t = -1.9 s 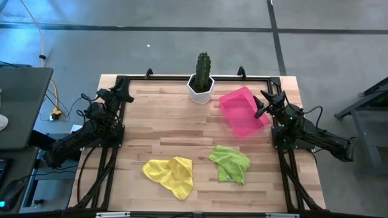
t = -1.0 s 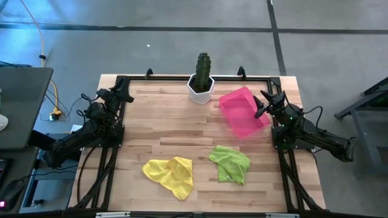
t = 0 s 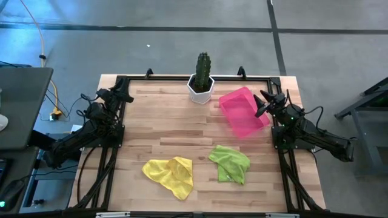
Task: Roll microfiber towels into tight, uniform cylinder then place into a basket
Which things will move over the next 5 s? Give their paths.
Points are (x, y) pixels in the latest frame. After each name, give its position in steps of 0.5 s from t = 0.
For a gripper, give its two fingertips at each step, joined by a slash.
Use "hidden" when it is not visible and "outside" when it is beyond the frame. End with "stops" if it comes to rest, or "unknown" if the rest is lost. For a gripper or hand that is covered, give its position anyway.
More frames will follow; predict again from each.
green microfiber towel: (230, 163) (230, 163) (230, 163) (230, 163) (230, 163) (230, 163) (230, 163) (230, 163) (227, 159) (223, 155) (219, 151)
robot's left gripper: (123, 78)/(127, 79) (122, 77)/(125, 78) (122, 75)/(125, 78) (142, 71)/(145, 76) (169, 86)/(170, 91) (182, 112)/(182, 118) (189, 127)/(188, 133) (189, 143)/(187, 149) (185, 155)/(183, 161) (183, 158)/(181, 164) (185, 160)/(182, 166)
robot's right gripper: (254, 95)/(260, 91) (256, 91)/(260, 89) (261, 88)/(265, 84) (267, 86)/(271, 80) (247, 86)/(251, 80) (220, 109)/(221, 100) (215, 139)/(215, 131) (222, 172)/(224, 166) (224, 173)/(226, 166) (205, 154)/(207, 146) (225, 161)/(226, 152)

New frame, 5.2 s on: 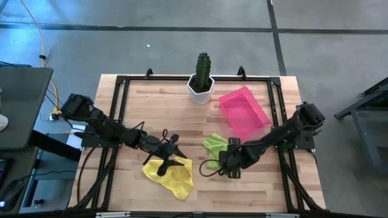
green microfiber towel: (219, 151) (208, 148) (195, 139) stops
yellow microfiber towel: (172, 175) (172, 175) (168, 173) (163, 168) (161, 142) (155, 135) (150, 127) (145, 121) stops
robot's left gripper: (187, 159)/(185, 166) (187, 164)/(184, 170) (179, 168)/(177, 173) (165, 153)/(166, 159) (152, 131)/(156, 135) (136, 120)/(141, 122) (134, 113)/(139, 115) (161, 116)/(163, 121) (182, 133)/(181, 138) (182, 131)/(182, 136) (185, 132)/(185, 133)
robot's right gripper: (227, 163)/(227, 154) (216, 158)/(215, 149) (196, 145)/(197, 136) (199, 150)/(200, 141) (200, 154)/(202, 144) (201, 154)/(203, 144) (201, 154)/(203, 145) (202, 158)/(206, 149) (209, 164)/(213, 155) (208, 163)/(212, 154) (208, 161)/(212, 152)

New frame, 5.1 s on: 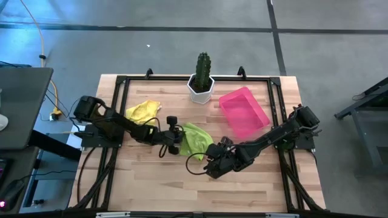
green microfiber towel: (195, 140) (194, 141) (189, 140) (191, 137) (187, 151) (188, 151) (189, 150) (189, 148) (190, 147) (192, 150) (192, 151)
robot's left gripper: (186, 132)/(186, 133) (186, 126)/(186, 126) (189, 126)/(189, 126) (187, 137)/(187, 137) (186, 137)/(186, 137) (188, 138)/(188, 138) (188, 137)/(188, 137) (189, 143)/(189, 143) (187, 146)/(187, 146) stops
robot's right gripper: (207, 159)/(211, 151) (191, 147)/(197, 139) (188, 140)/(193, 132) (203, 127)/(209, 119) (191, 143)/(196, 135) (189, 143)/(195, 135) (186, 146)/(192, 137) (194, 133)/(201, 126) (195, 133)/(200, 125) (202, 152)/(206, 144) (204, 144)/(208, 137)

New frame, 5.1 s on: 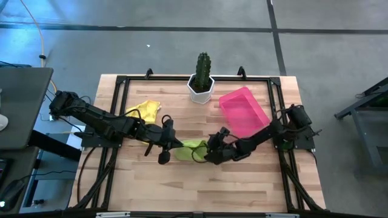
green microfiber towel: (192, 151) (191, 150) (191, 151) (190, 145) (188, 125) (188, 128) (189, 113) (192, 125) (191, 146) (191, 141) (192, 137)
robot's left gripper: (184, 146)/(184, 146) (184, 146)/(184, 146) (184, 145)/(184, 145) (179, 135)/(179, 135) (169, 102)/(169, 102) (170, 106)/(170, 106) (167, 94)/(167, 94) (172, 136)/(172, 136) (174, 165)/(174, 166) (175, 142)/(175, 142) (176, 129)/(176, 129)
robot's right gripper: (204, 142)/(208, 135) (201, 143)/(204, 135) (201, 145)/(201, 144) (206, 133)/(206, 133) (208, 111)/(208, 111) (210, 118)/(210, 118) (218, 99)/(218, 99) (216, 137)/(216, 137) (215, 161)/(215, 161) (213, 140)/(213, 140) (214, 129)/(214, 129)

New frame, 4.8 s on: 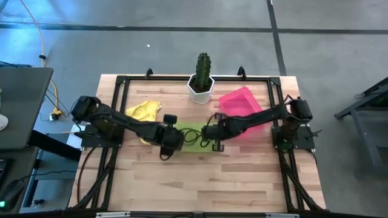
robot's left gripper: (176, 132)/(176, 133) (177, 125)/(177, 126) (177, 126)/(177, 126) (177, 125)/(177, 126) (176, 124)/(176, 125) (175, 121)/(175, 124) (173, 122)/(173, 126) (171, 131)/(171, 135) (172, 138)/(172, 142) (171, 138)/(171, 142) (169, 139)/(168, 143)
robot's right gripper: (214, 132)/(214, 132) (214, 127)/(214, 127) (213, 127)/(213, 127) (218, 125)/(218, 122) (214, 130)/(214, 127) (213, 133)/(214, 130) (213, 137)/(215, 133) (214, 133)/(214, 129) (207, 123)/(208, 120) (189, 129)/(191, 126) (191, 136)/(193, 134)

